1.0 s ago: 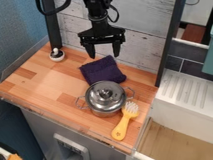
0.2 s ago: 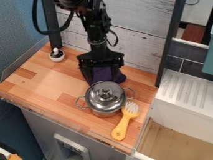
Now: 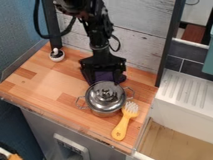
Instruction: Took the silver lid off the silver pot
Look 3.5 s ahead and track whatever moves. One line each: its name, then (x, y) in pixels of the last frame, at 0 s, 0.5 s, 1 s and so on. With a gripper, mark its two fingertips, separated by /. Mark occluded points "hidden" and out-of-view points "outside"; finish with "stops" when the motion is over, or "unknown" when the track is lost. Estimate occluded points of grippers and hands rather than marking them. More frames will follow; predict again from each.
silver lid: (105, 96) (105, 96) (105, 96) (105, 94) (104, 93) (103, 88) (102, 81) (101, 73)
black robot gripper: (93, 86)/(116, 85) (98, 95)/(119, 96) (101, 95)/(117, 97) (99, 92)/(113, 93) (98, 89)/(109, 90) (97, 84)/(107, 84) (97, 77)/(106, 77) (96, 71)/(105, 71)

